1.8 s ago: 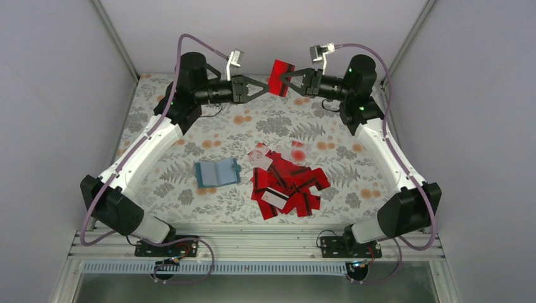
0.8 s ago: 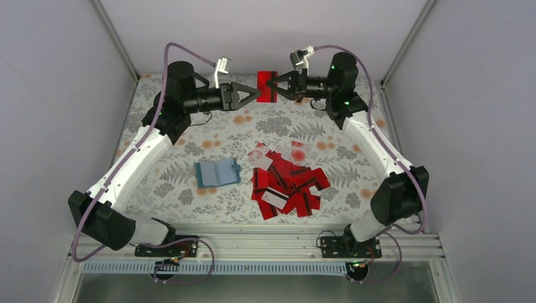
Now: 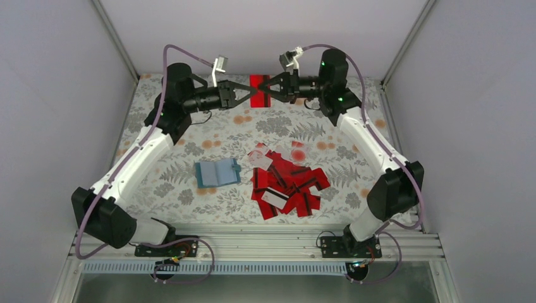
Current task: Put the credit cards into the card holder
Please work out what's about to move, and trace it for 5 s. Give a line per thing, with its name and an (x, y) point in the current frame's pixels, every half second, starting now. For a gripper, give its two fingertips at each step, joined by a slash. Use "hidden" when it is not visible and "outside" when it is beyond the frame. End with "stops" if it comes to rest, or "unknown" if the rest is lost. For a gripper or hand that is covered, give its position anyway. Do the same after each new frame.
red credit card: (260, 91) (222, 113) (199, 145) (205, 161) (209, 171) (210, 171) (212, 172) (214, 173) (216, 173) stops
robot's left gripper: (256, 92)/(256, 92) (217, 113)/(217, 113) (195, 145)/(196, 145) (200, 168)/(200, 168) (208, 169)/(208, 169) (209, 172)/(209, 172) (209, 172)/(210, 172) (211, 173)/(211, 173) stops
robot's right gripper: (258, 88)/(258, 89) (250, 96)/(256, 105) (238, 118)/(251, 125) (227, 151)/(239, 151) (226, 160)/(232, 160) (228, 168)/(232, 168) (233, 176)/(235, 176) (234, 177)/(235, 177) (234, 177)/(236, 177) (235, 177)/(236, 177) (235, 171)/(237, 171)

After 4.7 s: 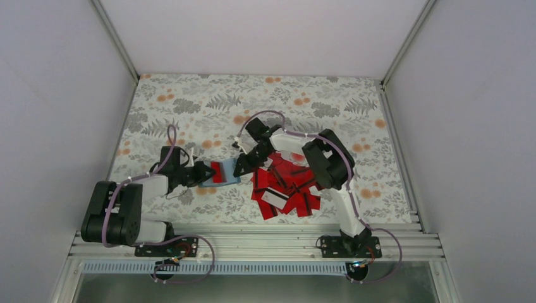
robot's left gripper: (215, 172)/(215, 172) (215, 172)/(215, 172) (216, 172)/(216, 171) (218, 171)/(218, 171) (214, 171)/(220, 168) (212, 171)/(219, 168) (215, 171)/(222, 168) (214, 172)/(222, 169) (218, 173)/(226, 171) (220, 173)/(229, 170) (218, 164)/(227, 162)
robot's right gripper: (235, 175)/(238, 175) (237, 169)/(238, 169) (237, 170)/(238, 170) (237, 170)/(238, 170) (237, 170)/(238, 170) (236, 170)/(237, 170) (236, 170)/(237, 170) (236, 170)/(237, 170) (236, 170)/(237, 170) (236, 170)/(237, 170) (237, 164)/(239, 163)

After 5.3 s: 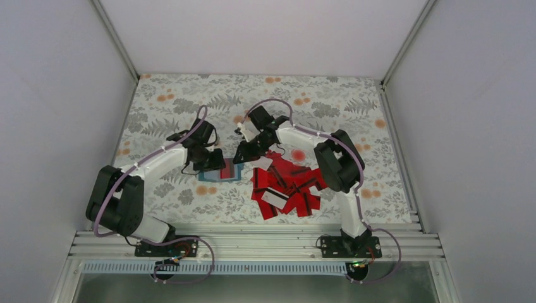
red credit card: (227, 168) (227, 168) (226, 168) (226, 168) (226, 168) (227, 168) (224, 167) (220, 168) (216, 169) stops
robot's left gripper: (217, 167)/(225, 166) (214, 170)/(218, 170) (215, 174)/(217, 174) (217, 175)/(220, 174) (218, 175)/(220, 175) (219, 174)/(221, 174) (219, 169)/(222, 169) (208, 161)/(213, 160) (200, 153)/(206, 152) (205, 128)/(217, 127) (237, 158)/(247, 161)
robot's right gripper: (234, 162)/(238, 162) (231, 165)/(238, 166) (231, 167)/(238, 168) (230, 168)/(237, 169) (229, 167)/(235, 168) (228, 166)/(234, 167) (224, 164)/(230, 165) (216, 165)/(222, 166) (193, 160)/(199, 161) (203, 129)/(211, 128) (264, 156)/(276, 155)

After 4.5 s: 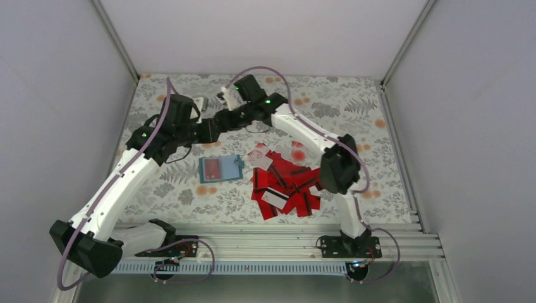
white card with black stripe: (275, 198) (275, 198) (275, 198) (275, 198) (275, 199) (275, 200) (275, 200) (275, 197) (276, 194) (275, 189) (270, 182)
robot's left gripper: (209, 128)/(221, 127) (239, 160)/(249, 163) (256, 184)/(265, 188) (260, 194)/(270, 199) (263, 191)/(274, 198) (265, 191)/(275, 197) (267, 193)/(275, 198) (269, 195)/(277, 199) (270, 197)/(277, 201) (268, 200)/(275, 204) (259, 166)/(268, 172)
robot's right gripper: (210, 128)/(218, 127) (267, 160)/(278, 159) (276, 177)/(290, 180) (273, 187)/(289, 195) (276, 199)/(290, 209) (276, 199)/(287, 208) (276, 200)/(285, 207) (276, 194)/(282, 199) (279, 196)/(283, 198) (280, 197)/(280, 197) (273, 184)/(273, 185)

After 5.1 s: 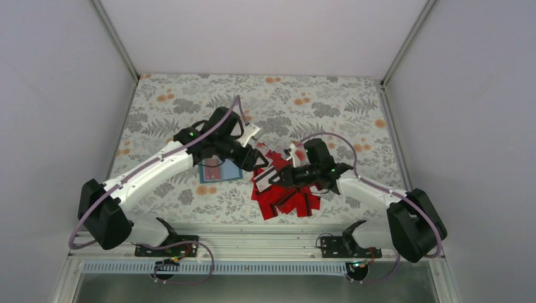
white card with black stripe: (267, 179) (256, 165) (251, 147) (250, 138) (248, 135) (247, 135) (242, 140) (219, 160) (212, 167) (215, 171) (216, 172)
robot's left gripper: (258, 157)/(267, 164) (245, 140)/(251, 146) (238, 135)/(240, 138) (239, 137)/(241, 137) (240, 137)/(242, 136) (242, 136)/(243, 135) (238, 140)/(238, 140) (214, 162)/(215, 161) (209, 168)/(209, 168) (212, 171)/(212, 171) (214, 173)/(214, 173)
robot's right gripper: (269, 181)/(270, 181) (260, 168)/(261, 168) (254, 147)/(255, 147) (253, 138)/(253, 138) (251, 134)/(251, 135) (250, 135)/(250, 135) (248, 134)/(249, 137) (244, 139)/(248, 142) (236, 156)/(242, 159) (234, 162)/(240, 163) (233, 166)/(238, 167)

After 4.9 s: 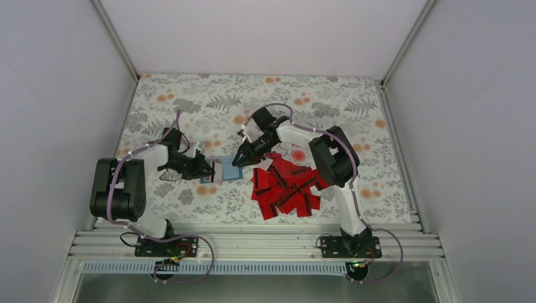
white card with black stripe: (216, 172) (218, 172) (218, 170) (219, 168) (220, 167) (221, 167) (222, 167) (224, 167) stops
robot's left gripper: (214, 173)/(214, 173) (215, 172)/(215, 172) (215, 171)/(215, 171) (216, 169)/(216, 169) (217, 166)/(217, 166) (218, 166)/(218, 166) (219, 167)/(219, 167) (221, 168)/(221, 167) (219, 171)/(224, 168) (214, 169)/(223, 166) (219, 172)/(227, 169)

